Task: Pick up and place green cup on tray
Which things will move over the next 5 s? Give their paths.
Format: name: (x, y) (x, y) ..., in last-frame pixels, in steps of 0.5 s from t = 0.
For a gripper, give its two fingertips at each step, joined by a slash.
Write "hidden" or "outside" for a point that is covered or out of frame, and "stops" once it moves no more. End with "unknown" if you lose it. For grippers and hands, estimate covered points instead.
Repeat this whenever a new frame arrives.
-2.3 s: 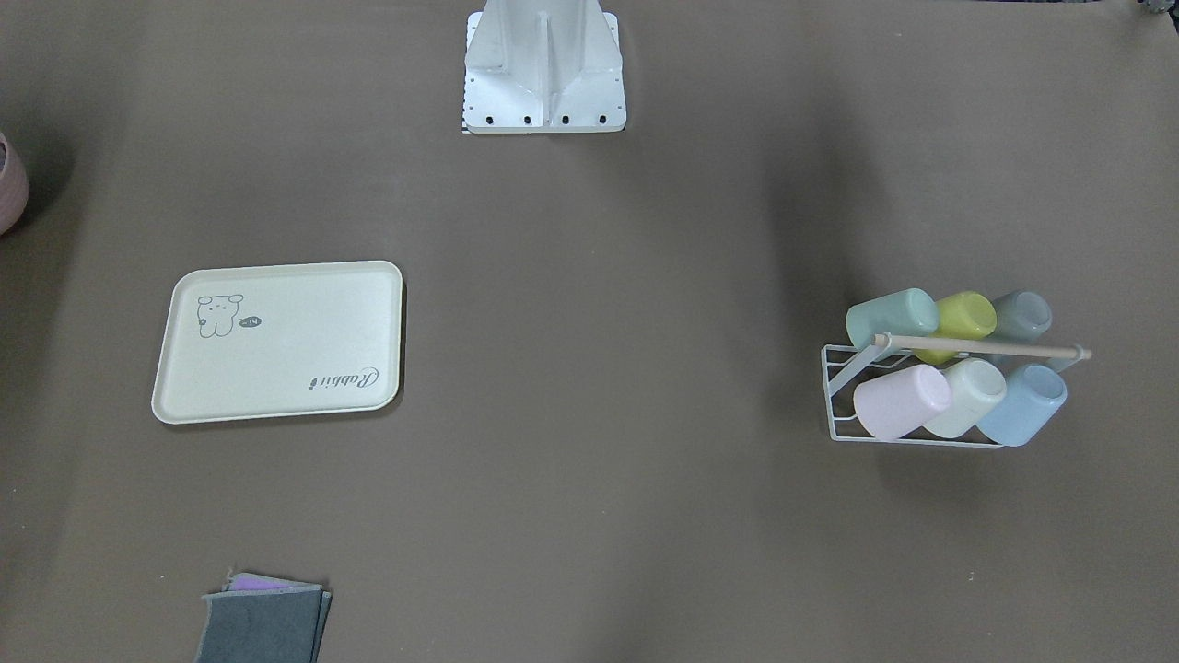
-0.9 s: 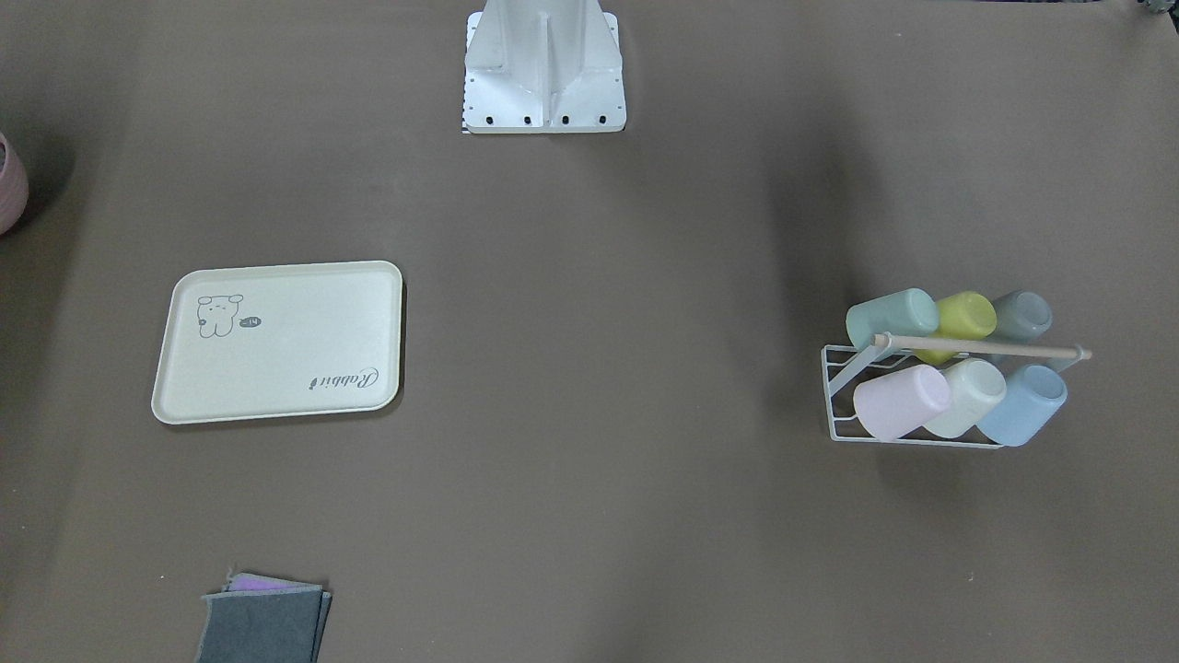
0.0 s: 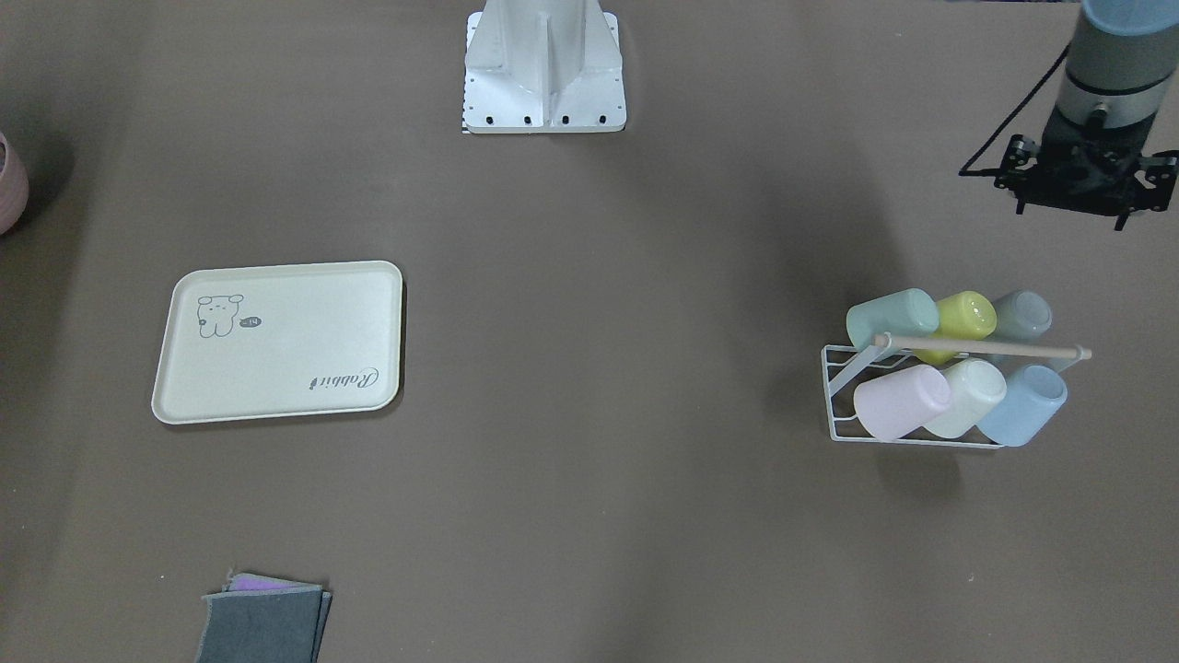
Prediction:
white rabbit tray: (278, 341) (278, 341) (278, 341) (278, 341) (277, 341) (276, 341) (278, 342) (287, 346) (328, 360) (423, 347) (522, 326)
robot's left gripper: (1109, 223)/(1020, 207) (1013, 194)/(950, 168) (960, 228)/(938, 187) (953, 279)/(950, 231) (959, 277)/(961, 224) (909, 286)/(925, 233) (867, 300)/(892, 251) (863, 305)/(889, 255) (861, 310)/(883, 262) (866, 311)/(889, 266) (875, 311)/(897, 268)
robot's right gripper: outside outside (103, 294)/(34, 298) (152, 306)/(85, 315) (178, 333)/(113, 343) (171, 344)/(139, 348) (162, 345)/(159, 345) (160, 345)/(157, 345) (189, 361)/(186, 362) (301, 357)/(298, 357) (402, 339)/(399, 340)

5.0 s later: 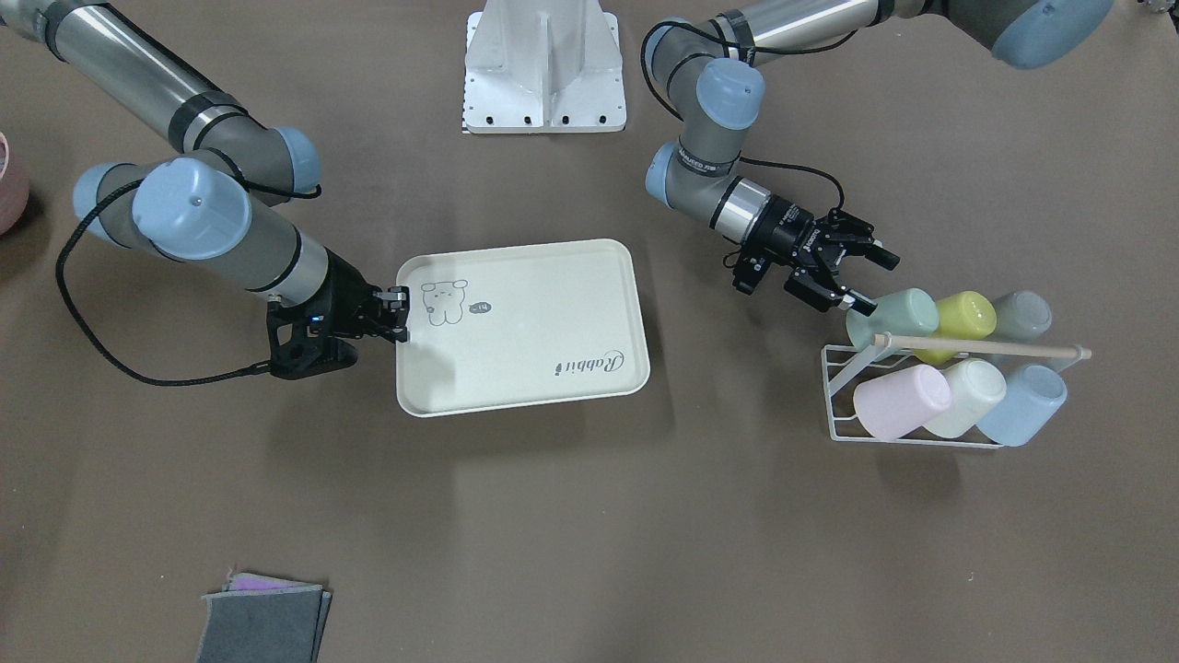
green cup: (892, 319) (892, 319) (892, 319) (893, 318) (894, 317) (897, 312) (901, 303) (905, 294) (907, 270) (905, 218) (895, 172)
white rabbit tray: (521, 326) (536, 333) (551, 341) stops
robot's left gripper: (875, 310)/(896, 267) (888, 322)/(913, 281) (905, 331)/(931, 290) (909, 341)/(934, 301) (914, 344)/(939, 304) (917, 344)/(942, 304) (923, 342)/(943, 309) (924, 333)/(942, 302) (943, 289)/(958, 256) (961, 206)/(953, 182) (907, 184)/(870, 182)
robot's right gripper: (399, 339)/(396, 340) (434, 348)/(431, 349) (436, 353)/(433, 354) (439, 355)/(436, 356) (439, 356)/(436, 357) (440, 354)/(437, 355) (438, 355)/(435, 356) (447, 354)/(427, 358) (450, 361)/(387, 371) (376, 385)/(308, 392) (169, 421)/(94, 422)

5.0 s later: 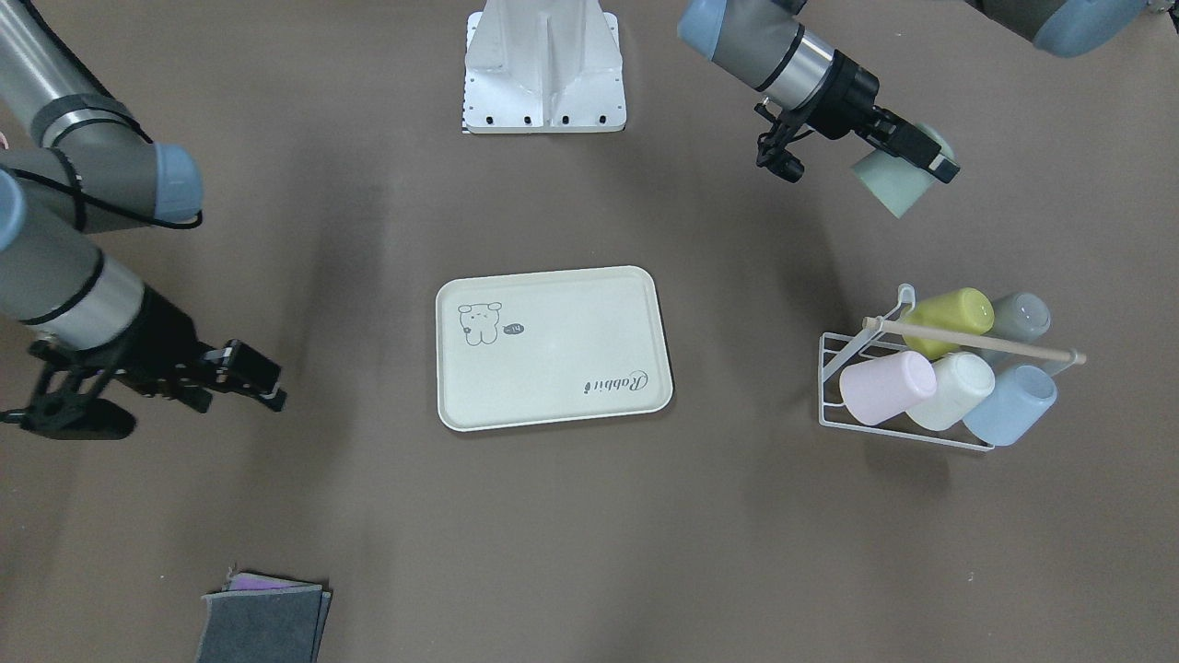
green cup: (903, 169) (774, 214) (646, 258) (614, 294) (581, 330) (568, 339) (562, 339) (560, 335) (559, 332) stops
robot's left gripper: (915, 182)/(878, 179) (784, 233)/(736, 236) (676, 282)/(624, 279) (621, 322)/(570, 316) (597, 362)/(549, 357) (581, 369)/(534, 365) (582, 369)/(536, 367) (587, 364)/(541, 365) (584, 361)/(538, 361) (577, 358)/(531, 357) (578, 355)/(527, 354)
robot's right gripper: (185, 421)/(111, 421) outside outside outside outside stops

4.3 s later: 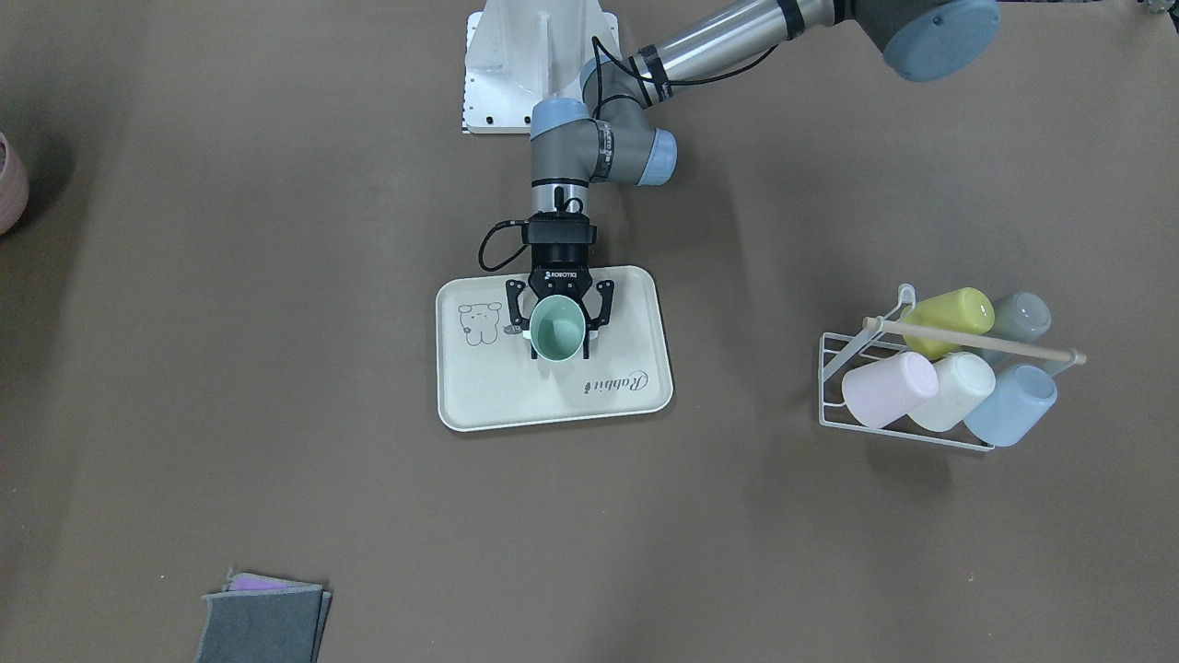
robot's left gripper: (581, 359)/(535, 359) (577, 357)/(529, 356) (579, 352)/(522, 351) (583, 338)/(516, 334) (590, 317)/(520, 305) (594, 321)/(522, 298) (655, 287)/(585, 262) (808, 313)/(729, 286) (1075, 330)/(982, 302) outside/(1176, 249) outside

